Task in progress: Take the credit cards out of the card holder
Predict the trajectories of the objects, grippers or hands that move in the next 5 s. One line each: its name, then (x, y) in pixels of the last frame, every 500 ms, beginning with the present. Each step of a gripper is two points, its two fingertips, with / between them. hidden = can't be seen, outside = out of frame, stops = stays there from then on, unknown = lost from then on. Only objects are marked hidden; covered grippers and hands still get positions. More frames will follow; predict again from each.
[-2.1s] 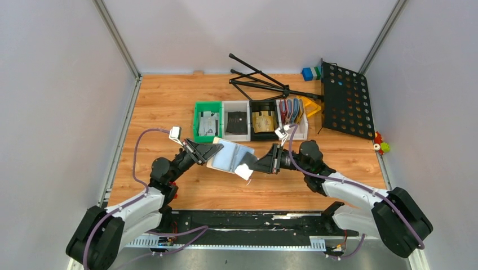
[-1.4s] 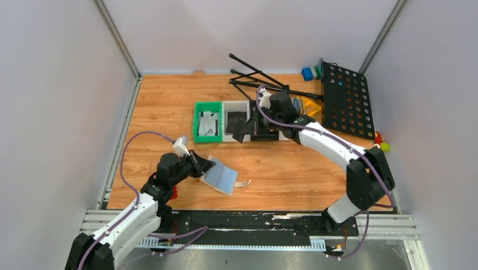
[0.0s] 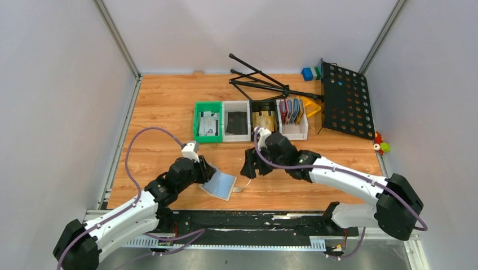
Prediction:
beige card holder: (219, 183) (220, 185) (219, 188) (223, 188) (228, 179) (233, 168) (237, 160) (239, 160) (241, 161) (241, 163) (238, 166)
black credit card: hidden (222, 186) (222, 187) (228, 188) (235, 179) (242, 168) (247, 159) (249, 159) (250, 160) (248, 161) (243, 164)
robot's left gripper: (211, 169)/(216, 169) (215, 171)/(221, 171) (211, 178)/(219, 179) (215, 181)/(216, 182) (224, 181)/(224, 181) (228, 161)/(228, 161) (230, 155)/(230, 155) (231, 155)/(231, 155) (232, 158)/(232, 158) (233, 162)/(235, 162) (240, 166)/(242, 166)
robot's right gripper: (242, 172)/(253, 167) (230, 187)/(235, 184) (222, 187)/(229, 184) (232, 188)/(246, 183) (245, 191)/(260, 189) (250, 179)/(261, 180) (248, 169)/(253, 174) (252, 166)/(252, 166) (253, 166)/(254, 166) (252, 168)/(252, 168) (247, 171)/(247, 171)

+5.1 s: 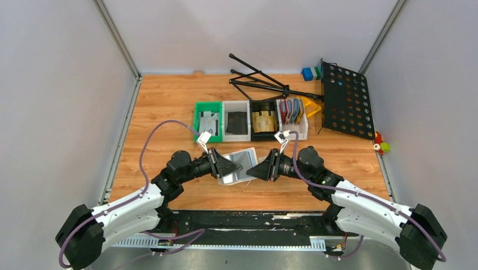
robot's right gripper: (247, 172)/(248, 171) (252, 171)/(253, 170) (255, 169)/(255, 169) (253, 168)/(253, 168) (254, 167)/(255, 167) (256, 167)/(256, 167) (255, 167)/(255, 167) (256, 167)/(256, 167) (257, 167)/(257, 167) (253, 167)/(253, 166) (250, 169)/(250, 168)

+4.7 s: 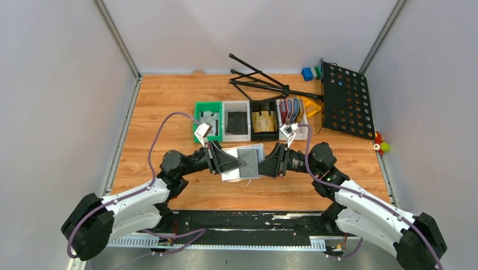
beige card holder: (242, 163) (242, 165) (242, 166) (244, 164) (247, 163) (249, 164) (250, 169) (254, 171) (255, 171) (250, 170) (246, 170)
black credit card: (248, 163) (245, 163) (243, 164) (244, 163) (245, 164) (243, 165) (241, 170) (245, 171) stops
robot's left gripper: (246, 163)/(245, 163) (242, 160)/(246, 161) (242, 166)/(250, 166) (242, 167)/(252, 167) (247, 166)/(252, 165) (242, 165)/(243, 165) (241, 170)/(242, 170) stops
robot's right gripper: (250, 170)/(251, 168) (252, 166)/(252, 165) (251, 170)/(252, 170) (255, 168)/(257, 167) (256, 168)/(257, 167) (260, 168)/(260, 168) (265, 171)/(274, 171) (260, 172)/(263, 171) (255, 168)/(255, 168) stops

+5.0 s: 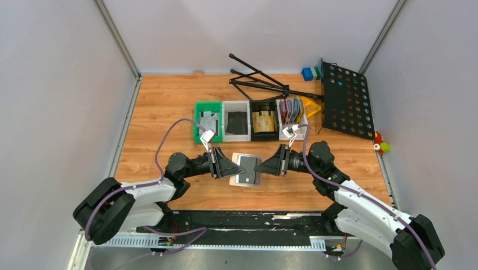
beige card holder: (246, 170) (246, 169) (246, 167) (246, 167) (246, 167) (247, 168) (246, 167) (235, 164) (225, 166) stops
black credit card: (247, 170) (247, 169) (246, 167) (246, 167) (245, 167) (245, 168) (247, 167) (255, 166) (250, 146) (239, 129) (234, 122)
dark grey credit card: hidden hidden (258, 168) (258, 168) (258, 168) (258, 169) (257, 168) hidden (227, 169) stops
robot's left gripper: (245, 170)/(245, 170) (243, 168)/(243, 168) (243, 167)/(243, 167) (243, 167)/(243, 167) (243, 167)/(242, 167) (244, 169)/(243, 169) (242, 167)/(242, 167) (235, 164)/(235, 164) (224, 168)/(225, 168) (217, 168)/(218, 168) (218, 168)/(219, 168)
robot's right gripper: (255, 168)/(255, 168) (257, 169)/(257, 169) (257, 169)/(257, 168) (254, 170)/(254, 170) (252, 170)/(252, 170) (248, 172)/(249, 172) (250, 171)/(250, 171) (257, 169)/(257, 169) (253, 148)/(253, 148) (239, 126)/(239, 126) (235, 119)/(242, 118)

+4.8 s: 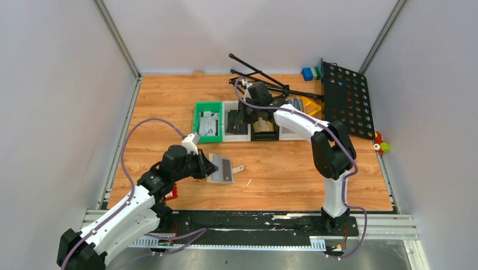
beige card holder: (220, 169) (225, 162) (231, 155) (232, 151) (233, 149) (234, 146) (238, 146) (243, 147) (245, 150) (247, 153) (248, 156)
dark grey credit card: (226, 170) hidden hidden hidden hidden (247, 142) (250, 143) (252, 146) (254, 149) (256, 152) (258, 155)
robot's left gripper: (217, 168)/(218, 168) (221, 167)/(222, 167) (230, 153)/(230, 153) (231, 143)/(231, 143) (231, 137)/(230, 137) (234, 141)/(233, 141) (230, 146)/(230, 146) (234, 150)/(234, 150) (235, 153)/(235, 153) (232, 151)/(233, 152) (223, 156)/(224, 156)
robot's right gripper: (236, 121)/(237, 121) (239, 128)/(255, 125) (255, 158)/(267, 155) (253, 154)/(257, 157) (254, 149)/(254, 154) (257, 143)/(252, 150) (262, 145)/(257, 147) (262, 148)/(258, 148) (256, 151)/(257, 151) (257, 154)/(257, 154) (259, 157)/(259, 157)

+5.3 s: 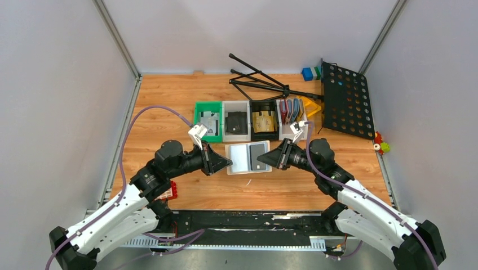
robot's left gripper: (232, 162)/(232, 162) (243, 160)/(243, 160) (244, 159)/(246, 160) (244, 158)/(245, 158) (245, 156)/(246, 156) (245, 154)/(245, 154) (245, 159)/(245, 159) (240, 159)/(240, 159) (242, 160)/(242, 160) (242, 157)/(242, 156) (241, 155)/(241, 155)
robot's right gripper: (258, 158)/(259, 158) (253, 159)/(254, 159) (252, 160)/(253, 160) (252, 158)/(252, 158) (252, 156)/(252, 156) (251, 154)/(251, 154) (246, 163)/(247, 163) (246, 165)/(247, 165) (247, 164)/(247, 165) (247, 162)/(247, 162) (246, 160)/(246, 160)

